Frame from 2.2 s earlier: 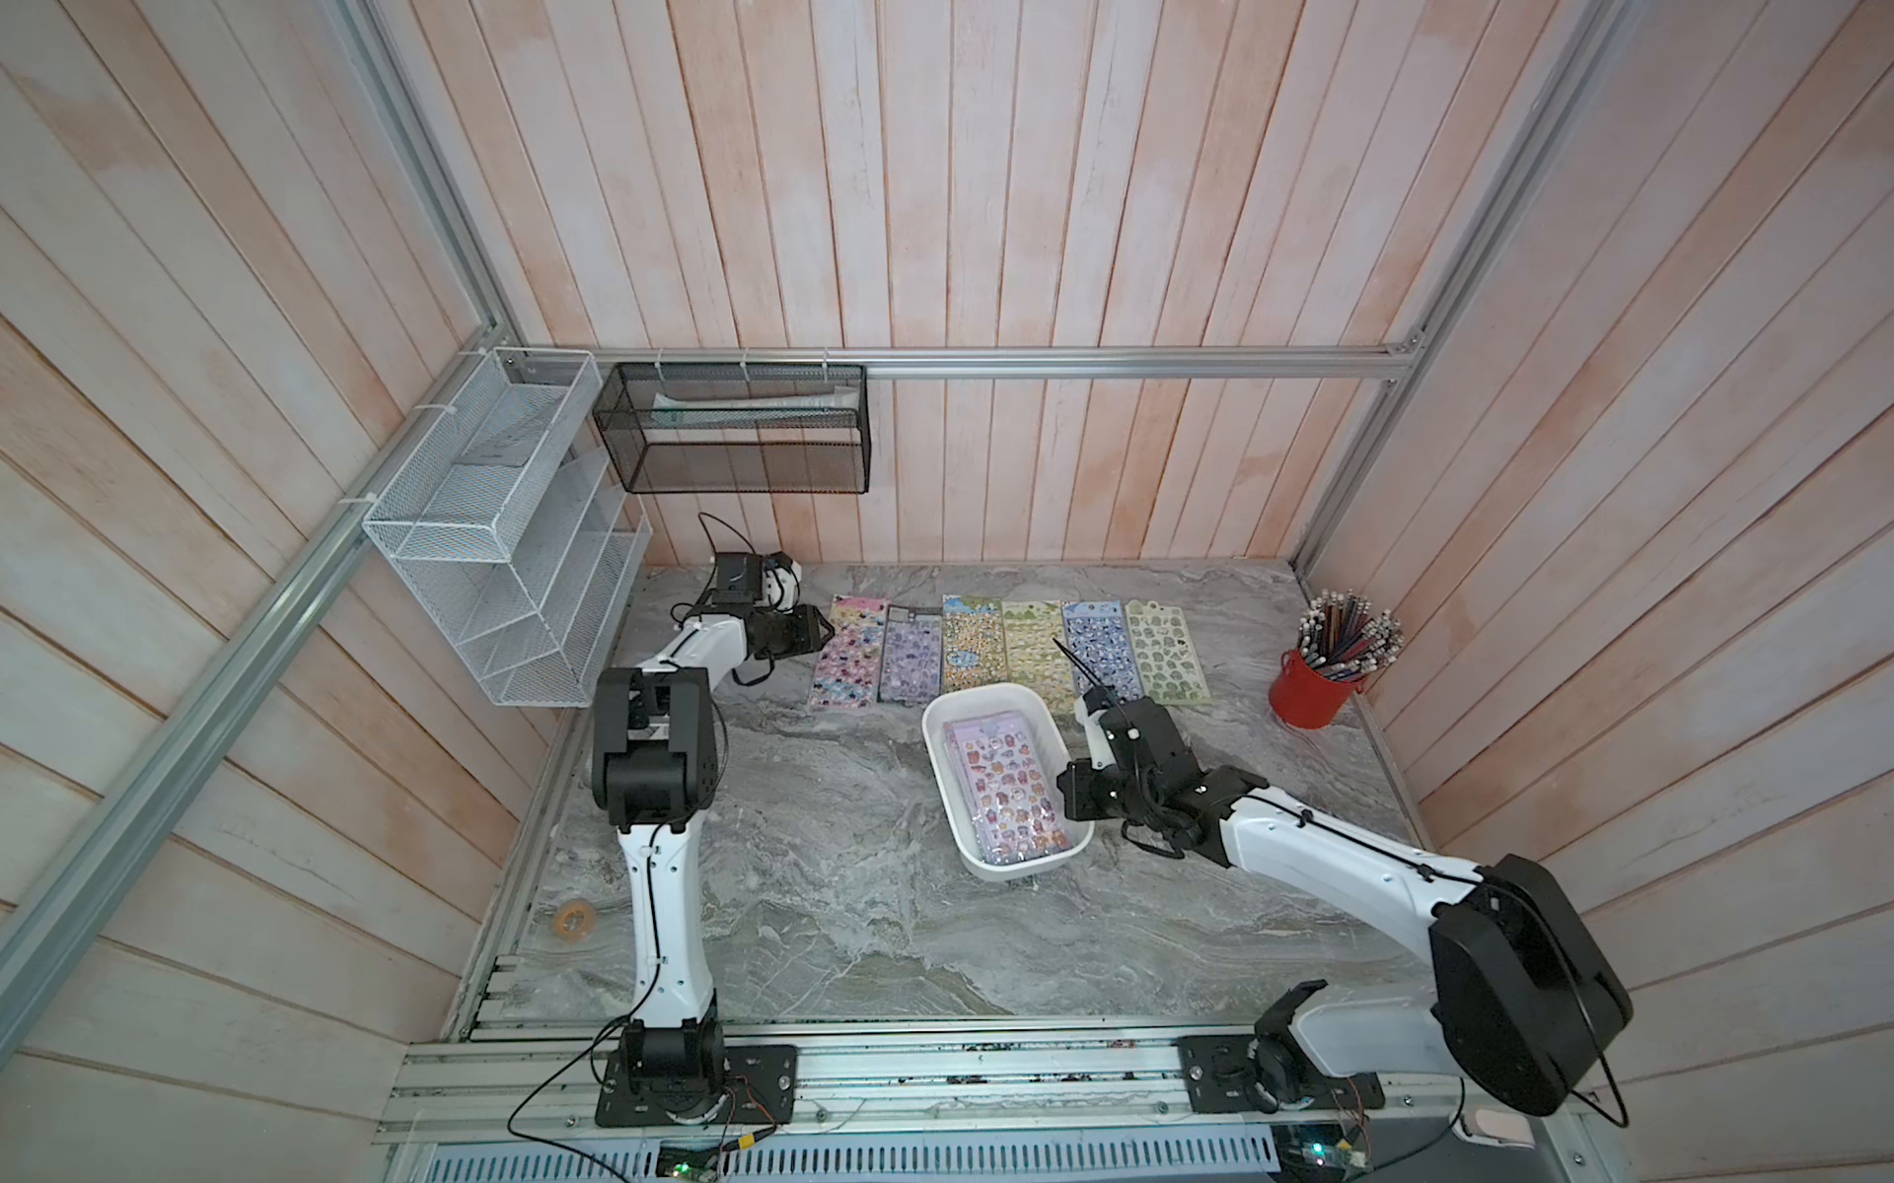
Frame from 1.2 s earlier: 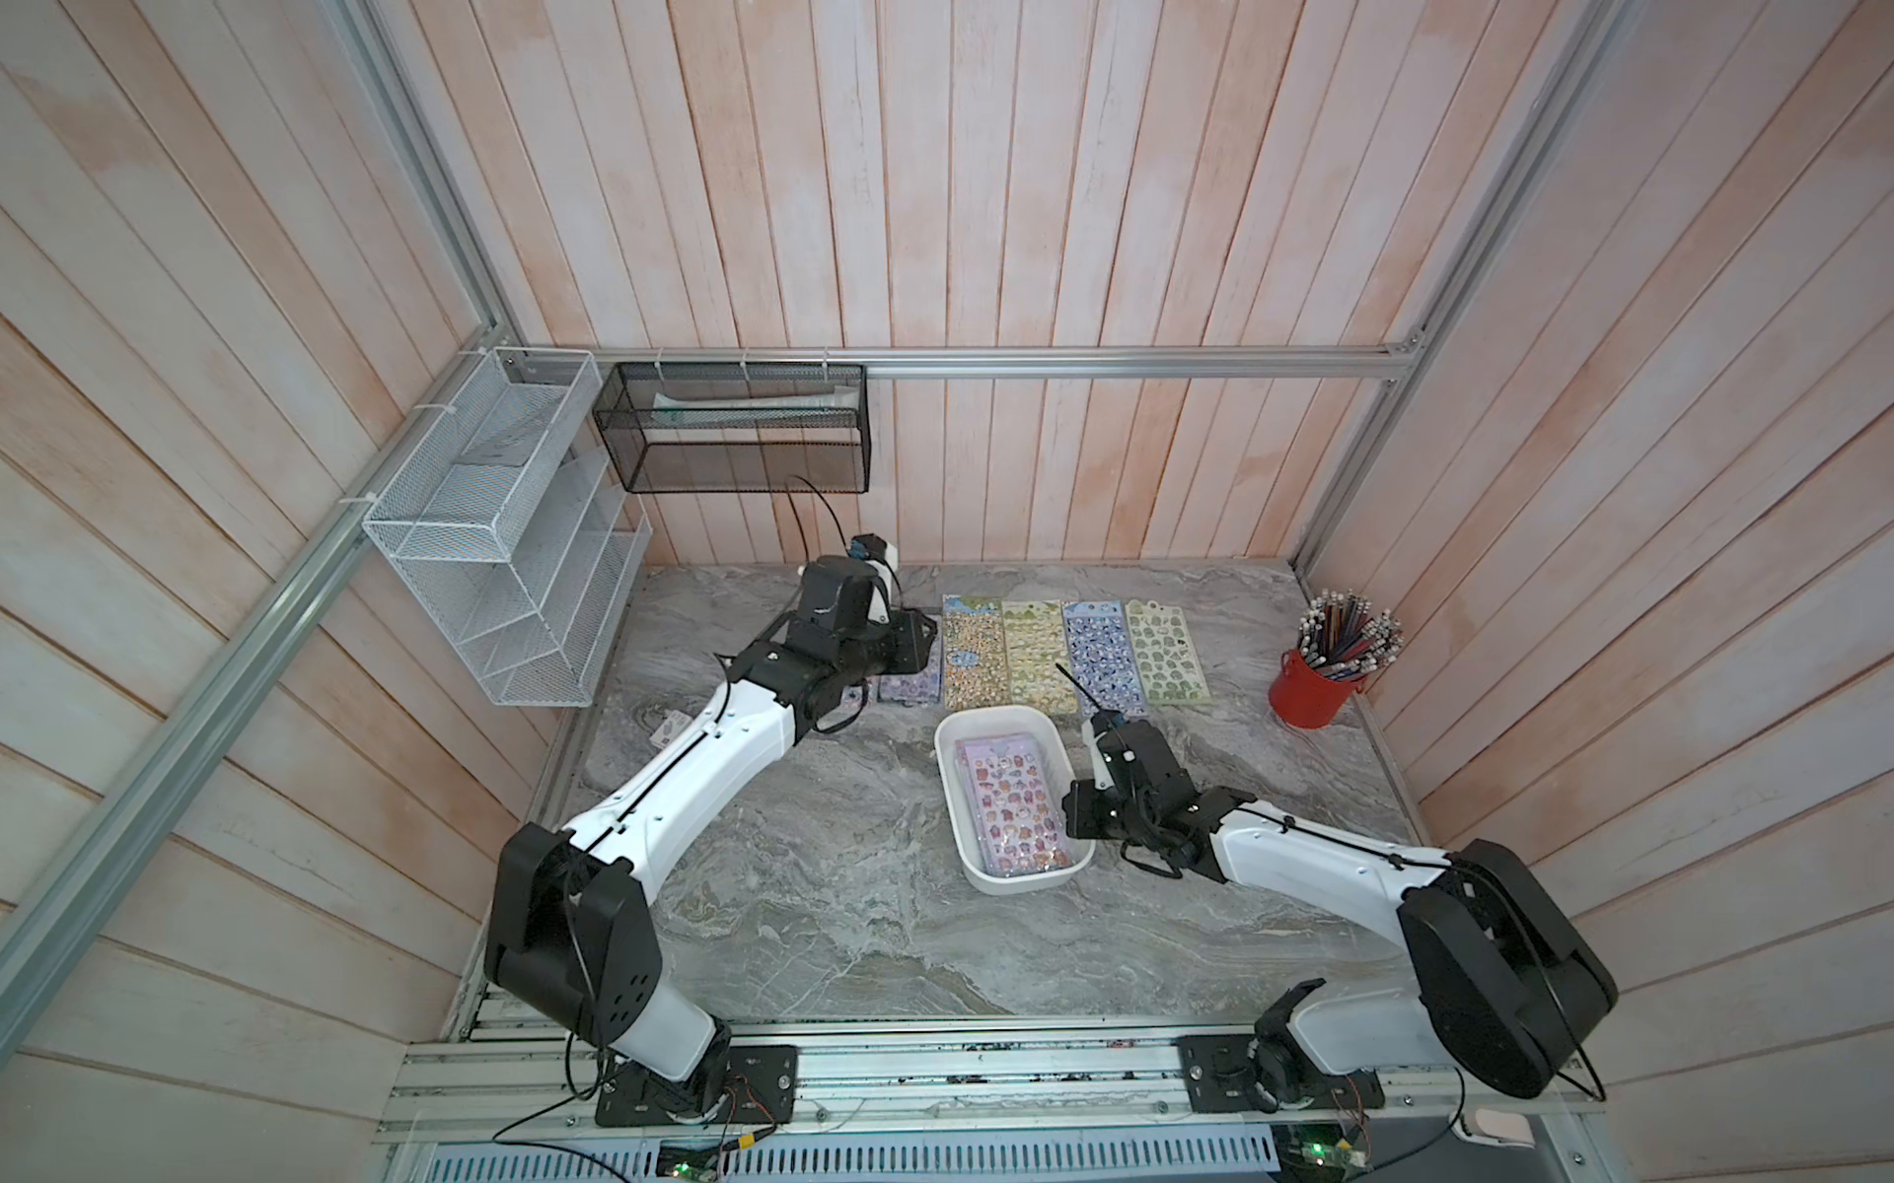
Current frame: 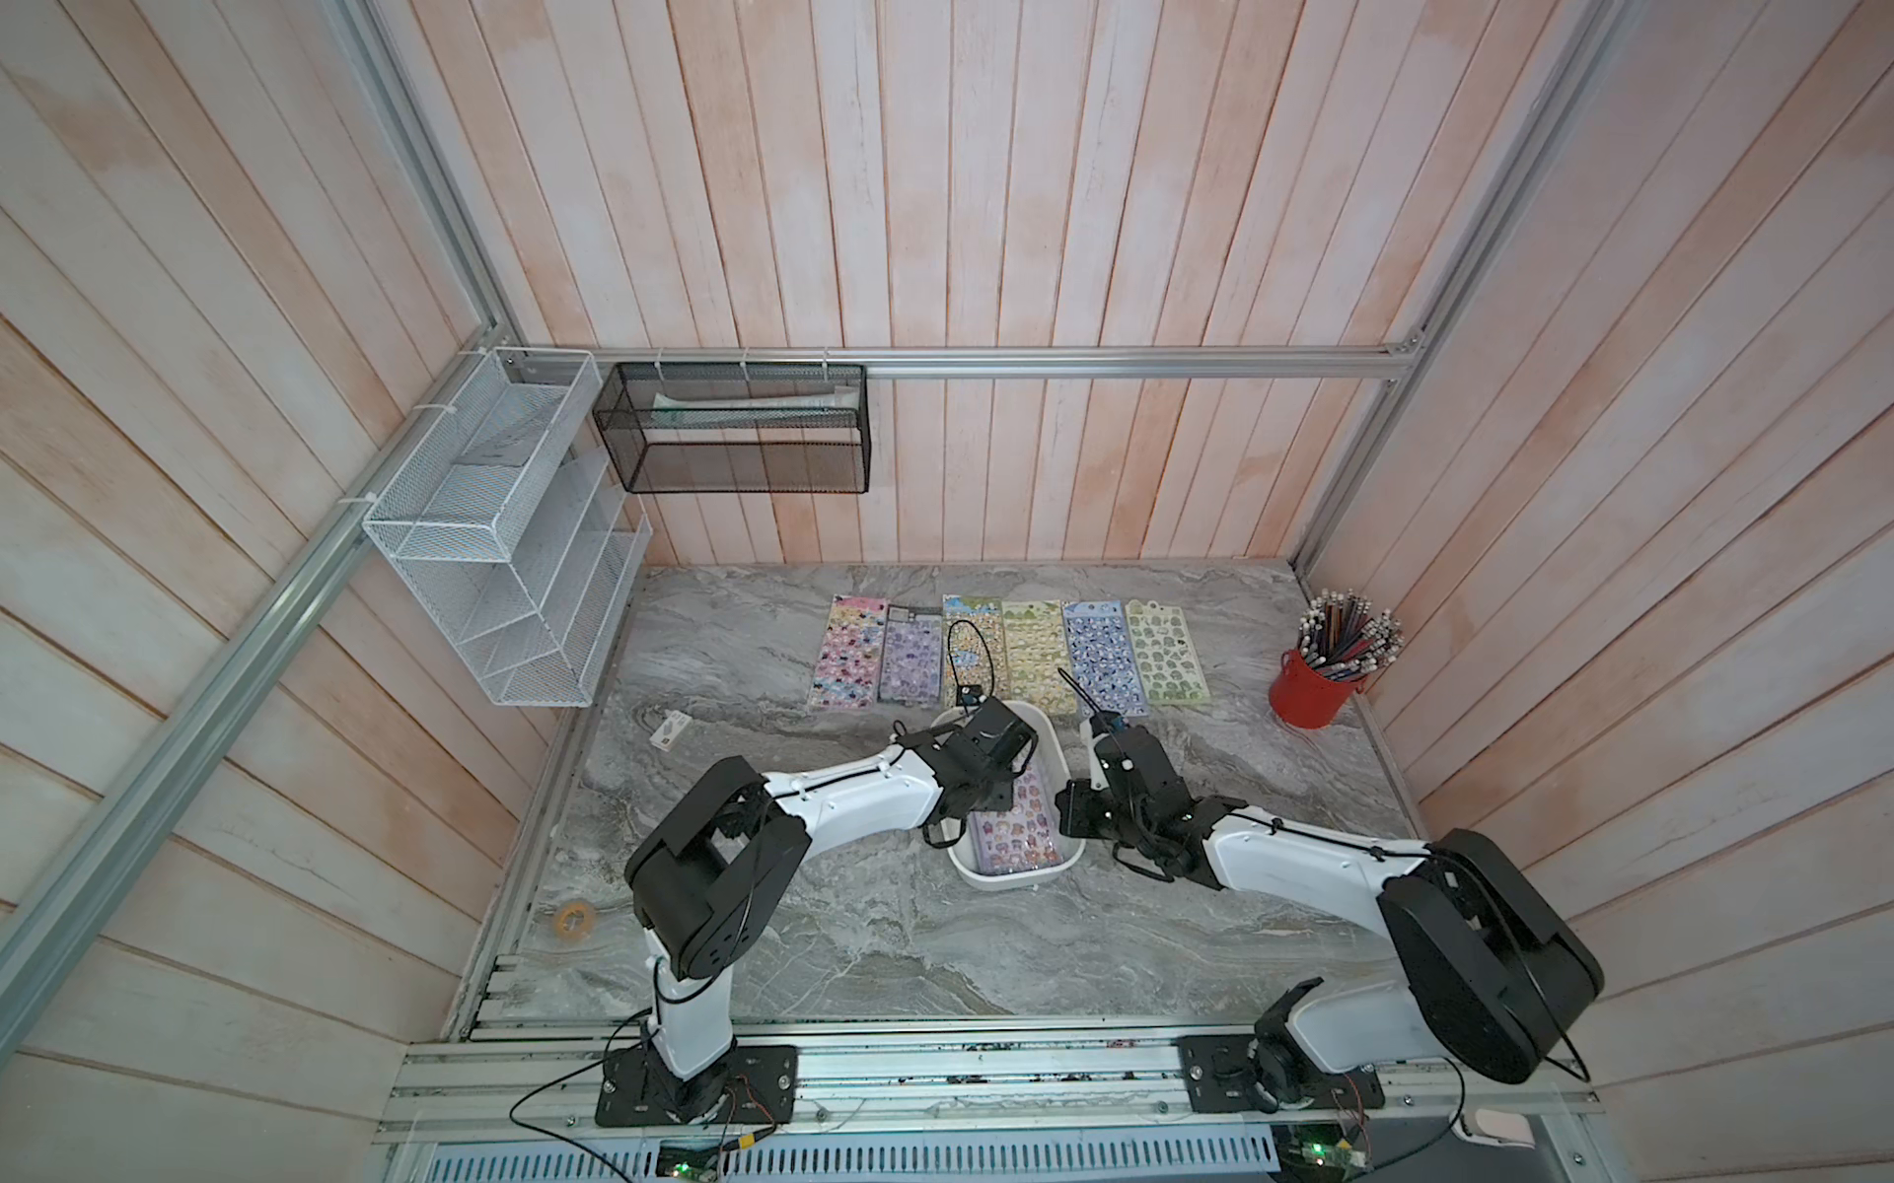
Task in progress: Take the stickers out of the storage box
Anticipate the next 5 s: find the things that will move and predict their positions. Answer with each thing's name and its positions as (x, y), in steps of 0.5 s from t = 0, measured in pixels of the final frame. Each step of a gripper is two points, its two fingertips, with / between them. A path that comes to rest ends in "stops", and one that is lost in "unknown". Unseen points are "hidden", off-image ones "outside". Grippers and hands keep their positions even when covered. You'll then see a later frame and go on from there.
robot's left gripper: (965, 781)/(998, 781) (970, 786)/(1003, 785) (967, 787)/(1004, 786) (967, 787)/(999, 786) (975, 766)/(1005, 764) (966, 775)/(1001, 773) (962, 788)/(999, 786) (965, 788)/(1001, 786) (980, 771)/(1015, 767) (998, 769)/(1007, 767) (1001, 764)/(1012, 763)

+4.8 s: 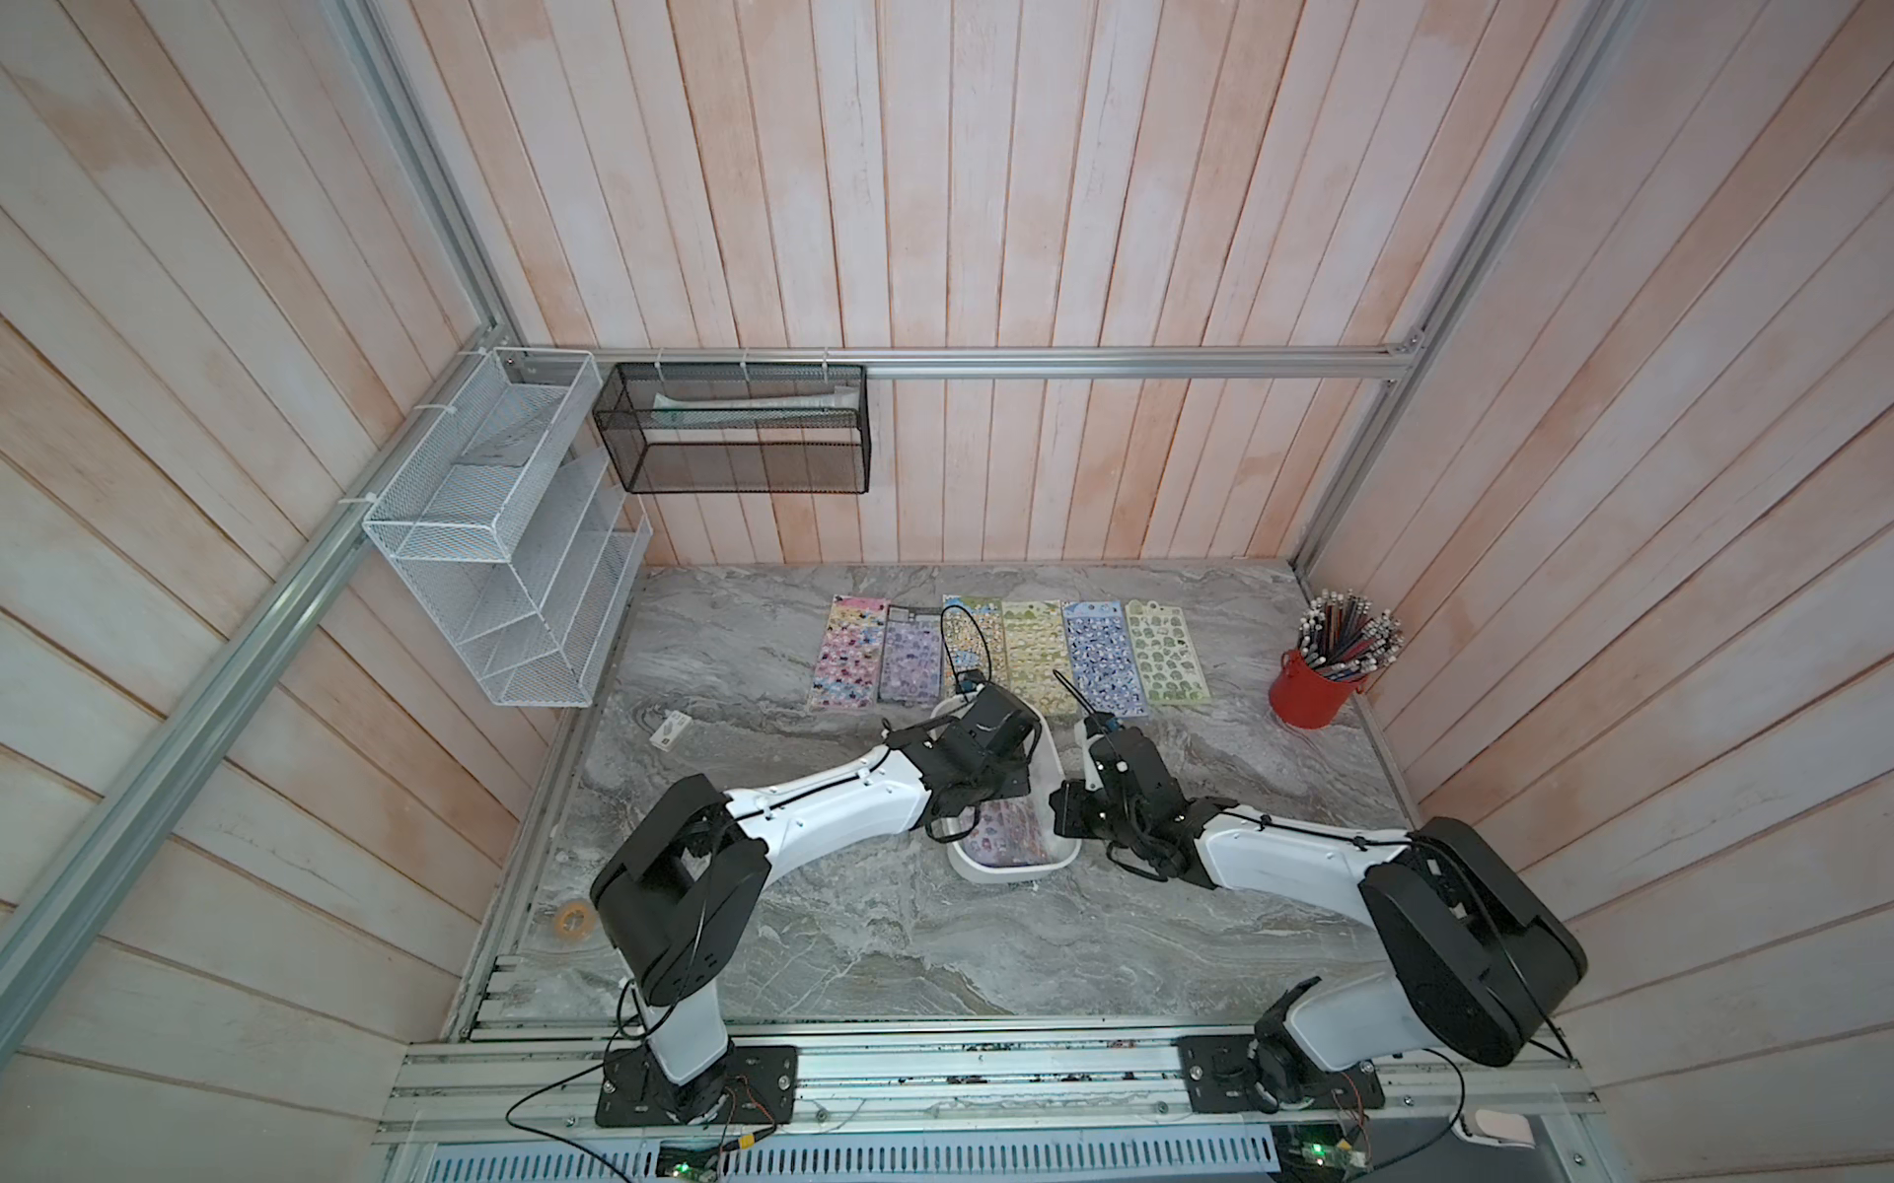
pink sticker sheet: (1000, 796) (1002, 793) (1005, 788) (979, 734) (901, 636) (802, 598) (786, 614) (789, 636) stops
robot's left gripper: (1003, 767)/(1007, 767) (998, 760)/(1014, 758) (1003, 759)/(1010, 759) (1001, 746)/(1003, 746) (878, 610)/(879, 610) (788, 583)/(789, 583) (768, 596)/(769, 596) (768, 620)/(772, 620) (744, 623)/(760, 622) (798, 567)/(816, 566) (964, 691)/(984, 694)

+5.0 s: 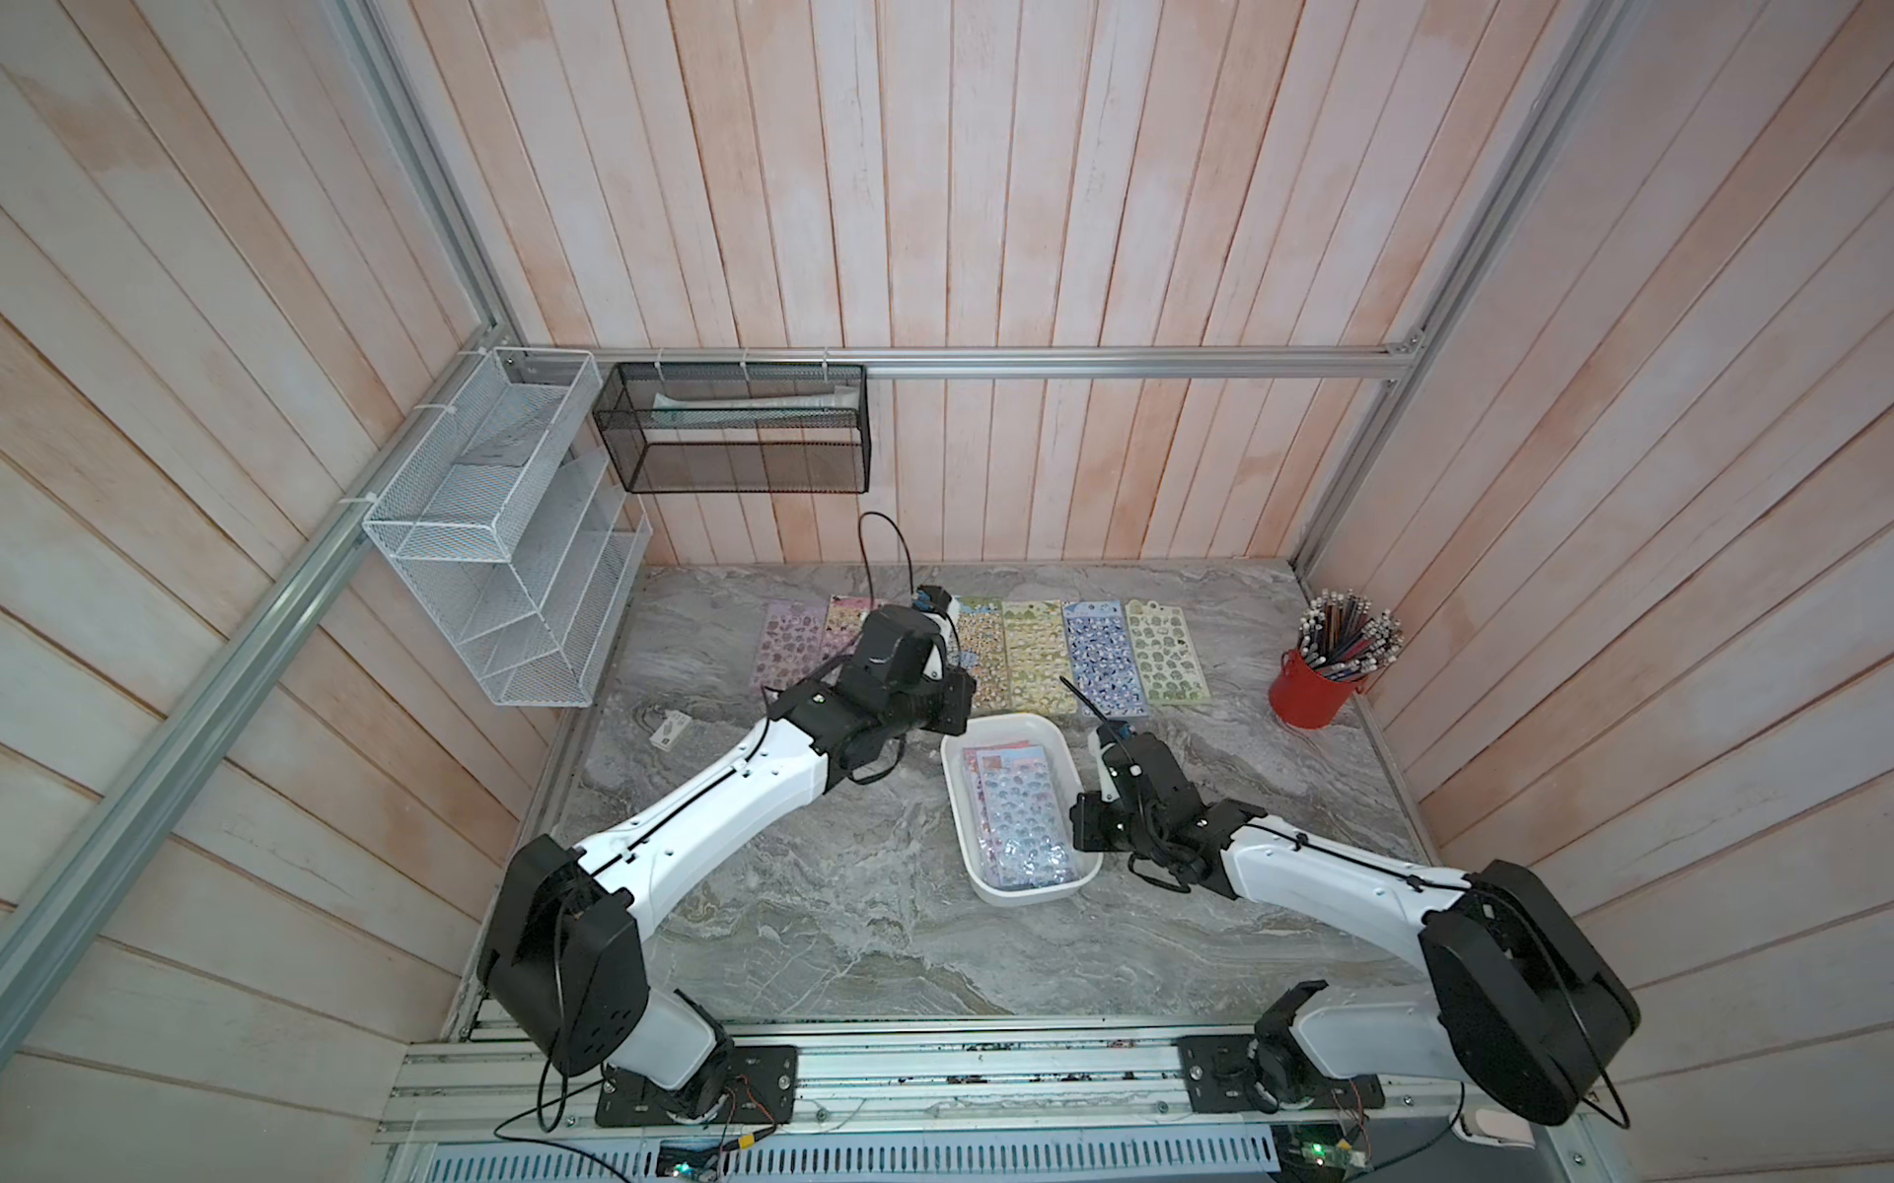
white storage box: (1021, 807) (1026, 803) (1023, 801) (1020, 802) (1013, 805) (990, 807) (985, 803) (980, 799) (967, 799) stops
light blue sticker sheet: (1021, 819) (1024, 818) (1023, 816) (1020, 816) (1013, 817) (993, 819) (986, 816) (980, 813) (970, 813) stops
pink and lilac sticker sheet: (1015, 813) (1018, 812) (1017, 810) (1014, 810) (1007, 811) (987, 813) (982, 812) (977, 810) (967, 810) stops
robot's left gripper: (956, 683)/(975, 686) (992, 771)/(1012, 772) (983, 804)/(1007, 806) (987, 805)/(1011, 806) (978, 799)/(1001, 798) (950, 805)/(972, 803) (950, 791)/(965, 789) (953, 771)/(972, 769) (933, 799)/(957, 796) stops
robot's right gripper: (1072, 813)/(1076, 813) (1077, 813)/(1081, 813) (1075, 811)/(1079, 812) (1075, 811)/(1078, 811) (1066, 814)/(1069, 814) (1039, 809)/(1042, 809) (1035, 809)/(1038, 809) (1029, 804)/(1032, 804) (1018, 801)/(1020, 801) stops

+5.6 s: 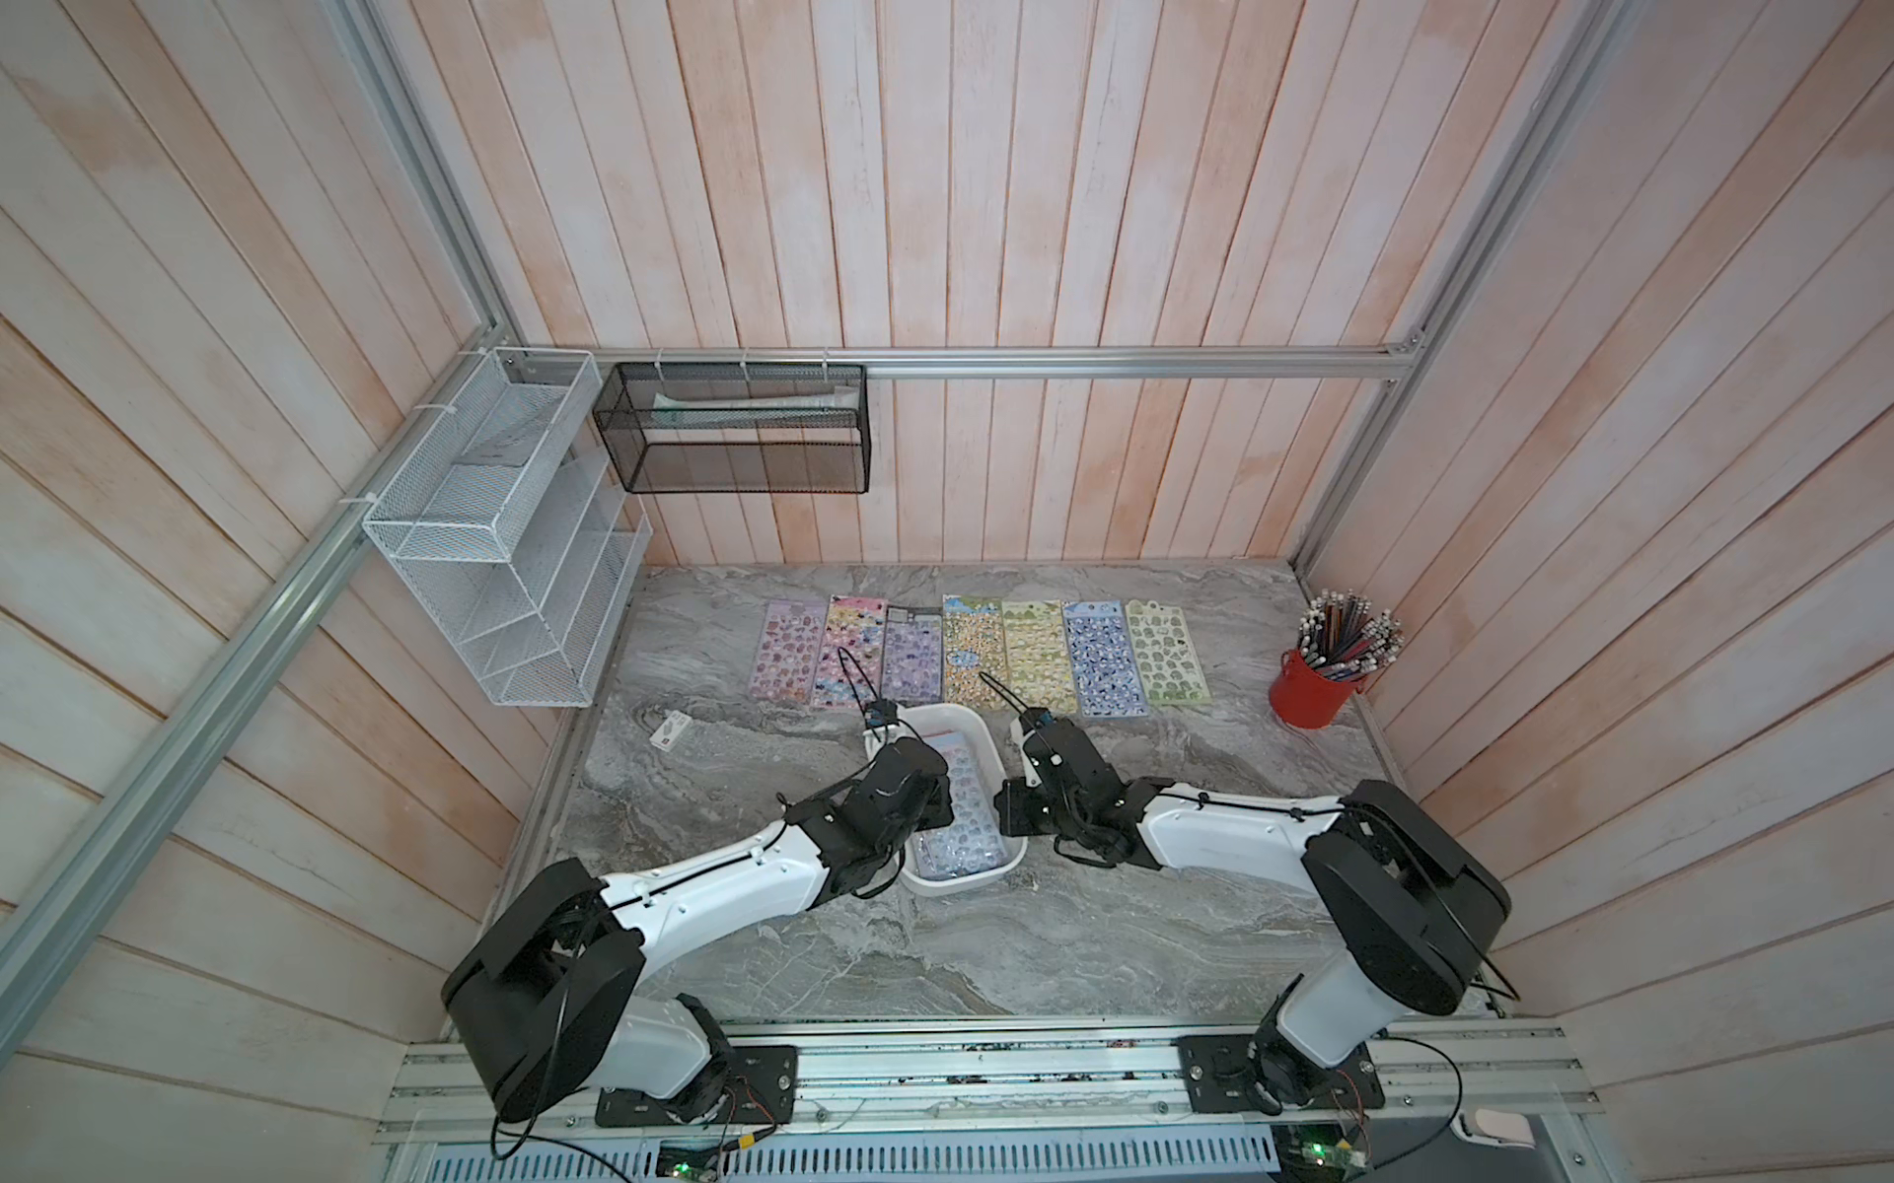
light blue sticker sheet: (950, 810) (944, 810) (944, 810) (945, 808) (949, 803) (947, 788) (911, 750) (843, 708) (791, 732) (764, 763) (769, 781)
robot's left gripper: (920, 779)/(940, 775) (907, 805)/(935, 801) (907, 802)/(934, 798) (920, 781)/(941, 775) (939, 772)/(940, 771) (930, 746)/(931, 746) (901, 718)/(902, 717) (818, 679)/(818, 679) (770, 700)/(771, 700) (742, 738)/(743, 738) (735, 762)/(738, 761)

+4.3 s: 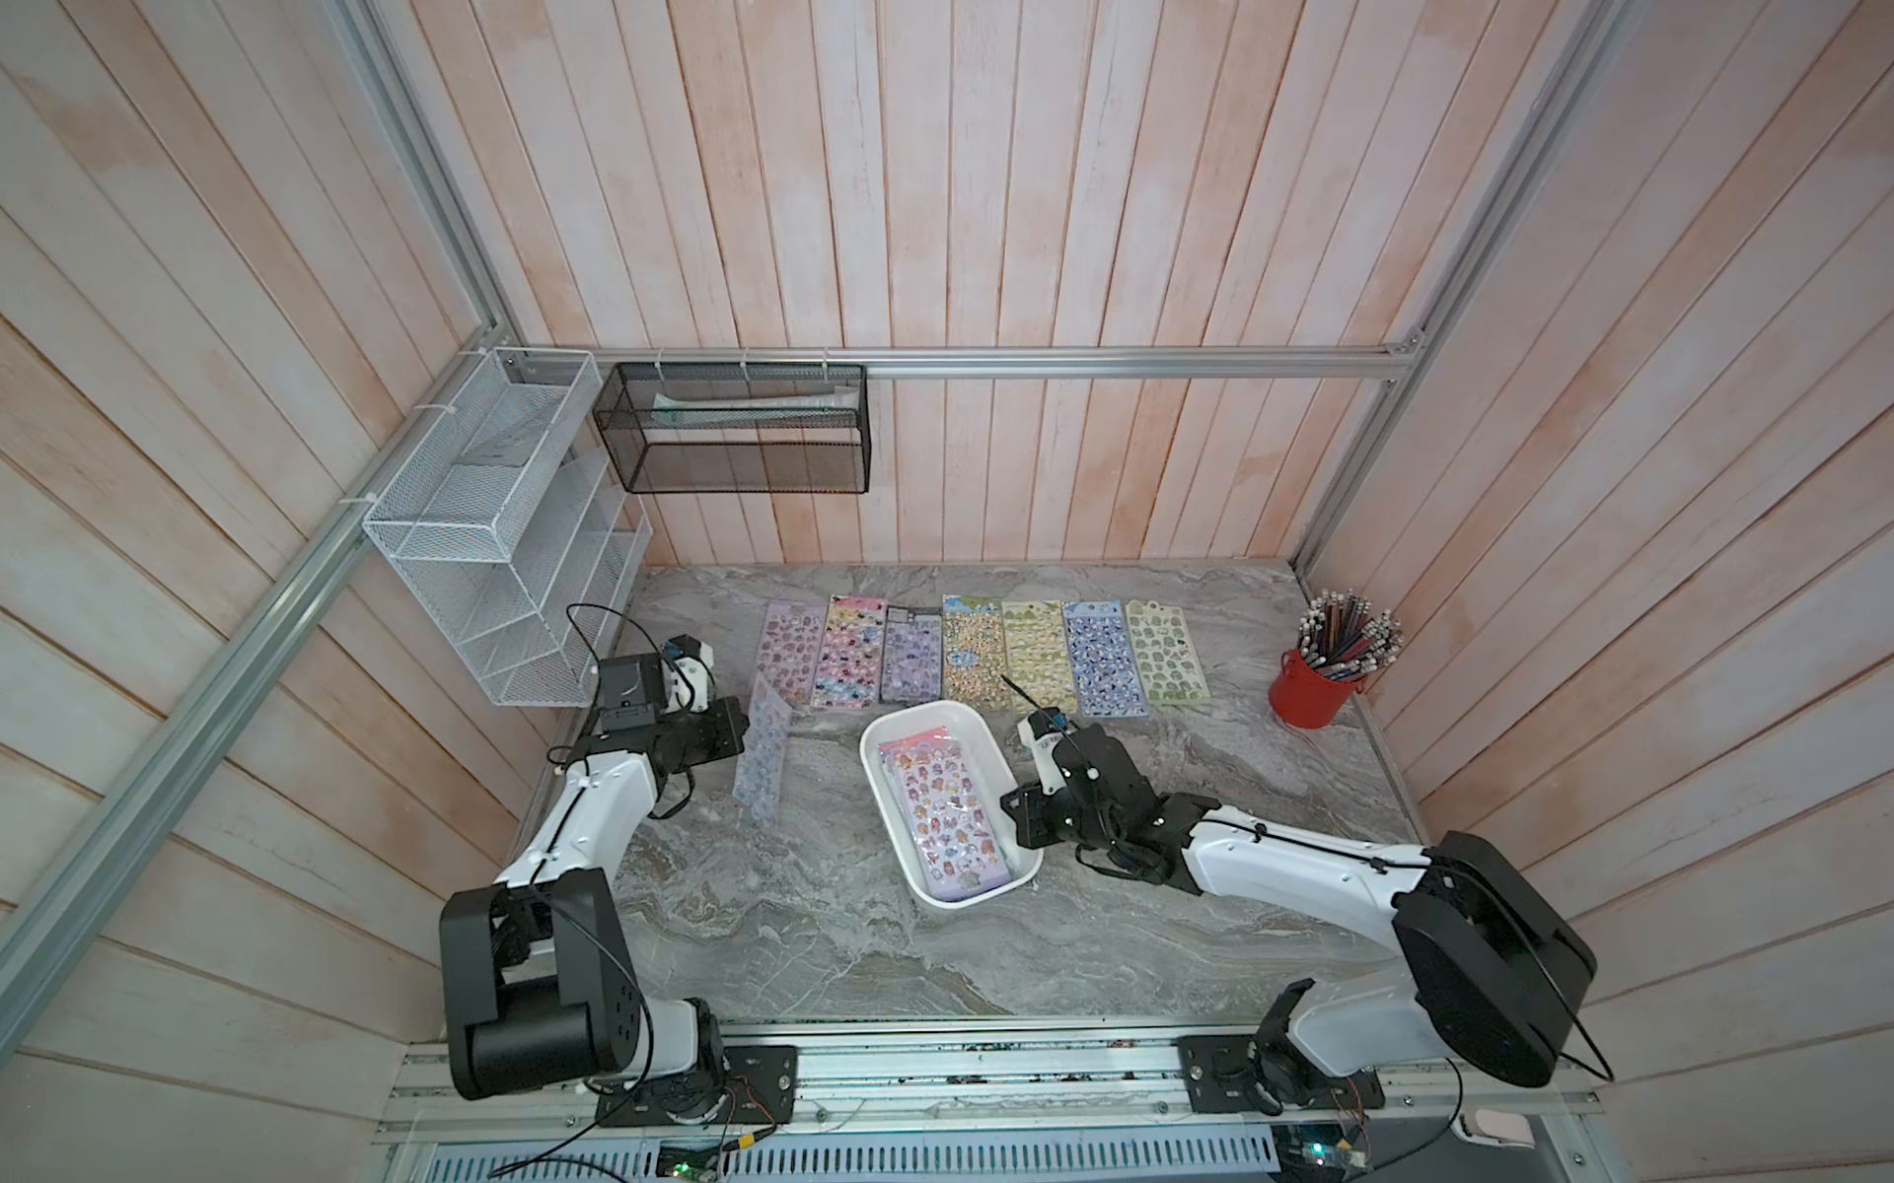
white storage box: (950, 804) (962, 807) (962, 804) (974, 799) (1008, 799) (1030, 804) stops
pink and lilac sticker sheet: (944, 813) (956, 816) (956, 813) (968, 807) (1004, 807) stops
robot's left gripper: (748, 722)/(749, 722) (743, 761)/(744, 761) (724, 762)/(735, 758) (796, 671)/(809, 670) (965, 728)/(979, 731) (982, 776)/(1001, 780) (981, 772)/(1015, 779) (963, 762)/(1003, 771) (961, 765)/(1004, 772) (967, 770)/(1010, 774) (977, 767)/(1016, 767)
robot's right gripper: (1003, 801)/(1006, 801) (1013, 805)/(1016, 804) (1013, 801)/(1016, 801) (1024, 799)/(1027, 799) (1059, 806)/(1062, 806) stops

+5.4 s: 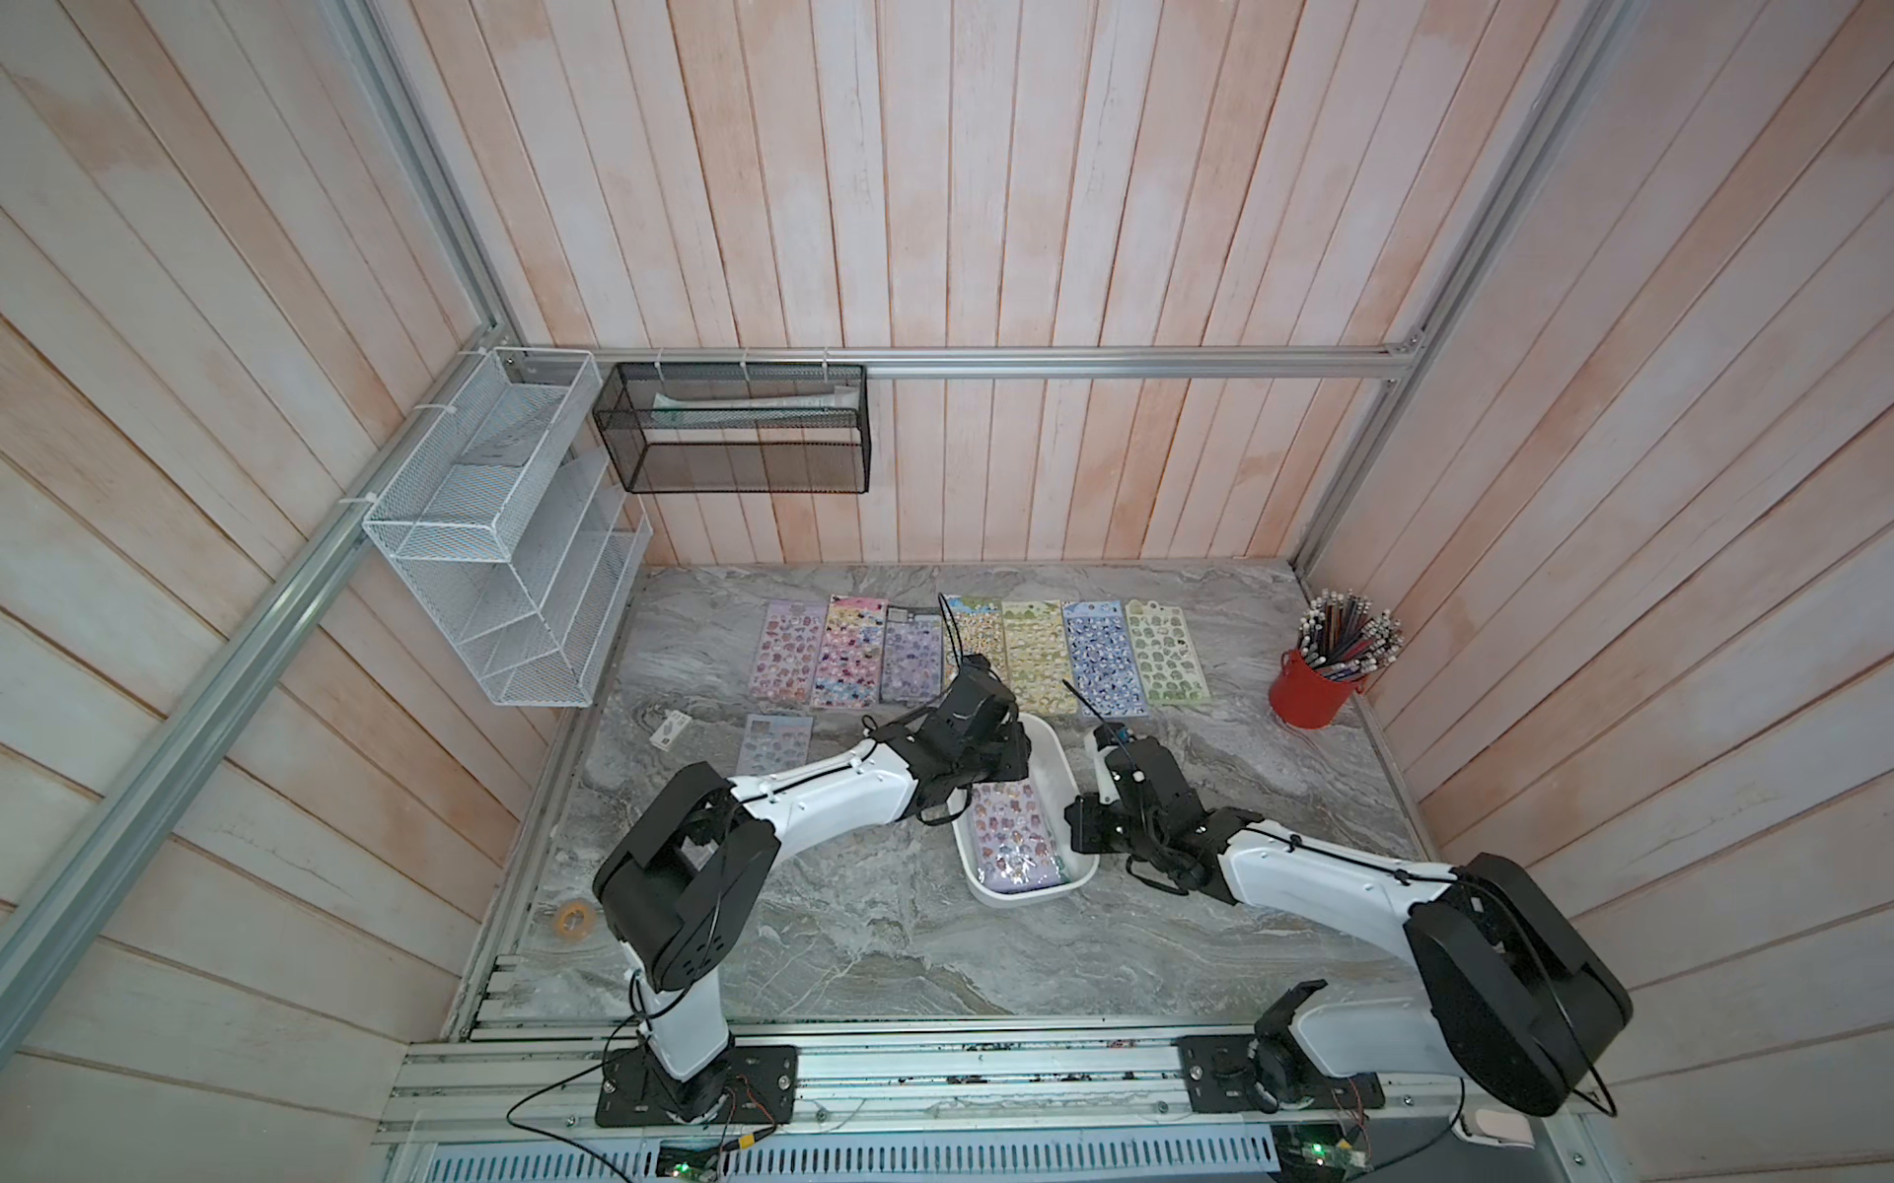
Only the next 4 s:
white storage box: (1018, 807) (1023, 806) (1024, 803) (1022, 801) (1008, 806) (983, 815) stops
pink and lilac sticker sheet: (1009, 816) (1011, 815) (1014, 813) (1013, 813) (1000, 816) (977, 822) (965, 827) stops
robot's left gripper: (995, 749)/(1030, 747) (974, 770)/(1011, 771) (973, 738)/(1006, 738) (929, 800)/(963, 799) (941, 796)/(950, 794) (913, 810)/(918, 809) stops
robot's right gripper: (1068, 812)/(1071, 812) (1069, 811)/(1072, 811) (1070, 810)/(1073, 810) (1072, 810)/(1075, 810) (1072, 796)/(1090, 796) (1020, 762)/(1040, 760) (975, 786)/(991, 784) (965, 796)/(985, 792) (955, 800)/(985, 792)

